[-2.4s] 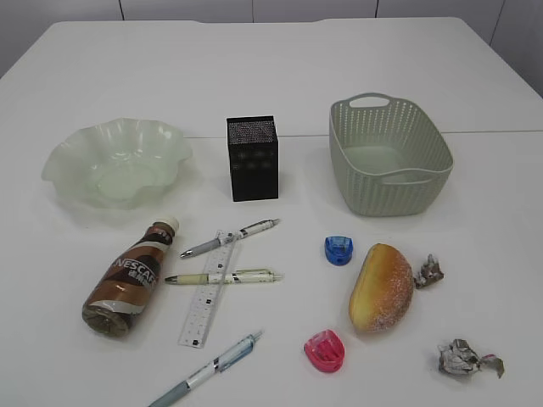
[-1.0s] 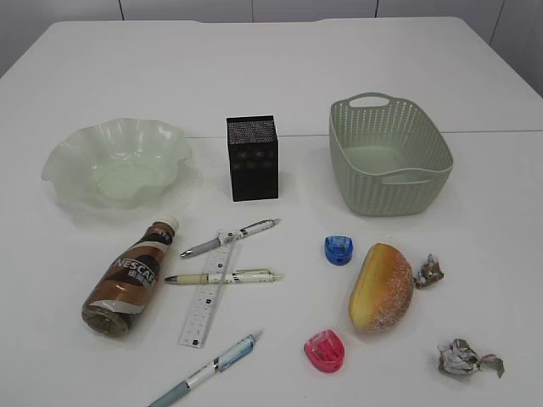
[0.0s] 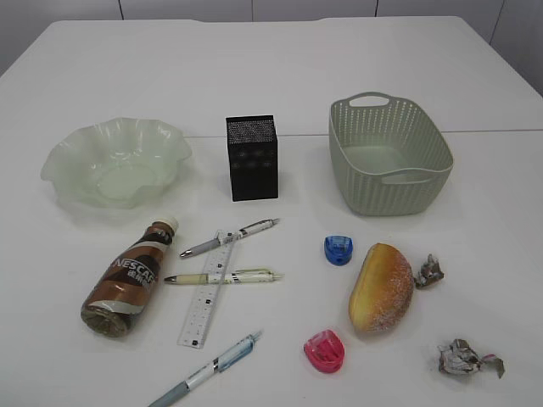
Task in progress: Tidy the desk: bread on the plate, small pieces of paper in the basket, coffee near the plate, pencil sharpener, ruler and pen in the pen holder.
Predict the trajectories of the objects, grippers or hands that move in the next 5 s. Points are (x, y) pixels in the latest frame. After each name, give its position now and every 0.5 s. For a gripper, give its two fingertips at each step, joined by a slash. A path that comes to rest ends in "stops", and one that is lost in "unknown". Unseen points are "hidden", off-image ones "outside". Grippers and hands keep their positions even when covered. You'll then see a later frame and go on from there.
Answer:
robot's right gripper: outside (490, 218)/outside (433, 194)/(481, 213) (383, 205)/(432, 217) (377, 241)/(429, 250) (368, 262)/(419, 268) (356, 267)/(404, 274) (352, 268)/(401, 276) (355, 266)/(405, 274) (356, 294)/(419, 301) (353, 286)/(408, 291)

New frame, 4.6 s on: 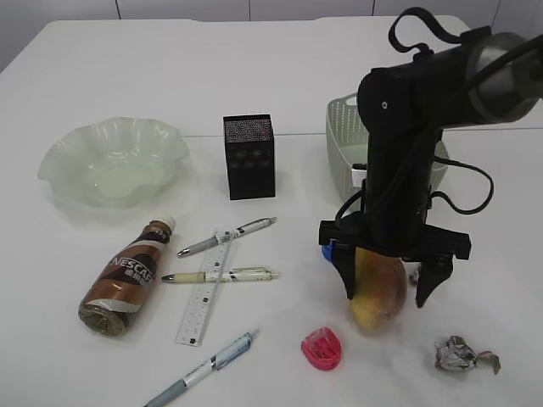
sugared bread roll: (378, 285) (379, 277) (378, 279) (378, 277) (379, 278) (378, 272) (367, 252) (331, 186) (351, 160) (318, 159) (273, 145)
robot's left gripper: outside outside outside outside outside outside outside outside outside (39, 92)/(69, 69) (128, 55)/(132, 4)
robot's right gripper: (355, 296)/(415, 302) (354, 284)/(408, 289) (349, 300)/(402, 306) (352, 297)/(399, 300) (363, 298)/(385, 299) (376, 306)/(398, 306) (362, 277)/(384, 274) (333, 219)/(356, 214) (338, 196)/(362, 191) (295, 211)/(318, 207) (245, 196)/(269, 190)

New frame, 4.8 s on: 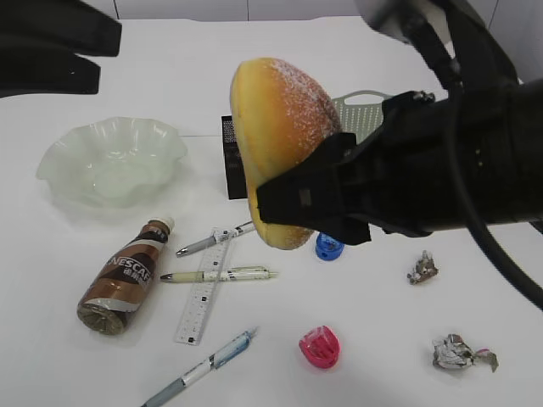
sugared bread roll: (286, 153) (259, 138) (232, 124) (227, 118) (227, 113) (227, 111) (226, 112) (225, 112) (224, 112) (224, 107) (224, 101)
robot's left gripper: (102, 74)/(117, 35) (148, 43)/outside (195, 55)/outside (243, 90)/(251, 30) (263, 92)/(269, 64) (263, 90)/(268, 69) (264, 90)/(269, 70) (264, 90)/(268, 71) (263, 94)/(268, 75) (264, 92)/(268, 73) (265, 86)/(268, 66)
robot's right gripper: (265, 205)/(288, 199) (222, 174)/(247, 172) (200, 177)/(225, 179) (189, 160)/(214, 164) (189, 160)/(214, 163) (188, 157)/(214, 161) (151, 142)/(223, 164) (157, 145)/(220, 164) (148, 120)/(220, 158) (158, 122)/(218, 154) (161, 111)/(221, 145)

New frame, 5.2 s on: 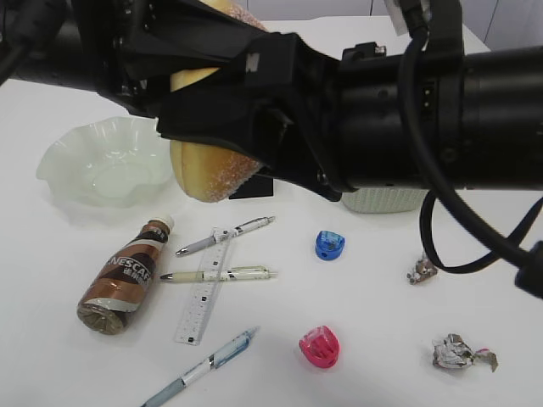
sugared bread roll: (224, 99) (221, 102) (219, 105) (209, 108) (191, 109) (175, 116) (159, 123) (116, 110) (75, 92) (48, 88) (61, 122)
robot's left gripper: (264, 87)/(268, 66) (264, 90)/(268, 69) (263, 94)/(267, 74) (241, 90)/(243, 68) (226, 95)/(228, 73) (219, 96)/(222, 75) (200, 120)/(207, 105) (138, 84)/(143, 69) (93, 77)/(105, 68) (55, 67)/(71, 63) (67, 102)/(84, 98)
robot's right gripper: (161, 111)/(221, 145) (152, 100)/(220, 145) (154, 99)/(219, 148) (141, 103)/(208, 154) (139, 104)/(207, 155) (140, 113)/(208, 159) (135, 104)/(206, 149) (142, 187)/(210, 201) (168, 234)/(228, 228) (224, 248)/(271, 214) (237, 253)/(277, 207)

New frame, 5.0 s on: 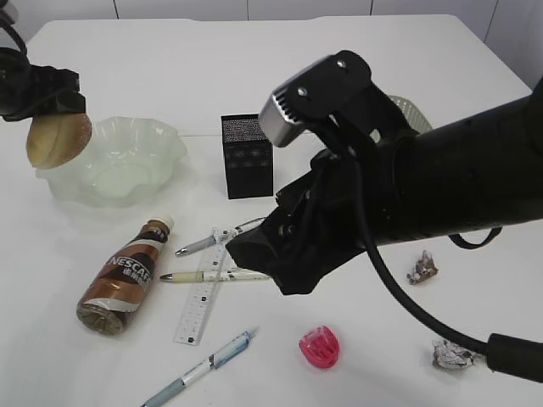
sugared bread roll: (59, 124) (88, 108) (95, 133) (109, 165) (119, 165) (122, 166) stops
robot's left gripper: (67, 104)/(83, 101) (93, 85)/(111, 84) (99, 113)/(120, 111) (95, 127)/(132, 125) (94, 125)/(131, 124) (90, 112)/(126, 121) (66, 111)/(101, 110) (57, 92)/(95, 86) (50, 30)/(91, 23) outside/(39, 18) outside
robot's right gripper: (237, 252)/(277, 207) (235, 267)/(275, 225) (233, 270)/(275, 230) (232, 281)/(274, 241) (231, 300)/(273, 258) (244, 308)/(285, 265) (307, 316)/(349, 274) (392, 349)/(439, 305) (410, 286)/(464, 248) (477, 279)/(524, 227) (508, 396)/outside

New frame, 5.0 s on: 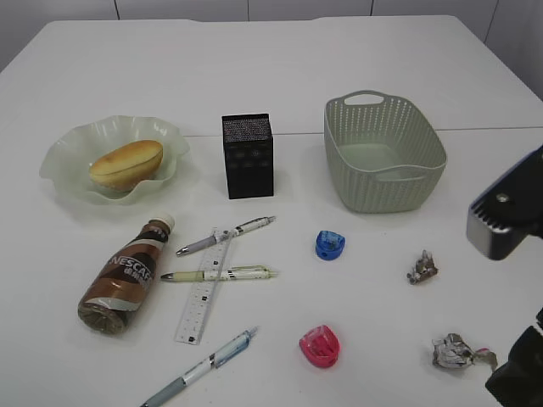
larger crumpled paper: (463, 354) (463, 354) (463, 354) (463, 354) (463, 354) (463, 354) (463, 354) hidden hidden (438, 288) (396, 196)
robot's right gripper: (508, 396)/outside (481, 390)/(525, 340) (455, 376)/(503, 342) (448, 373)/(496, 346) (427, 368)/(473, 343) (427, 377)/(471, 350) (427, 374)/(470, 347) (428, 377)/(471, 350) (439, 370)/(460, 356) (448, 340)/(449, 340) (382, 192)/(383, 192)

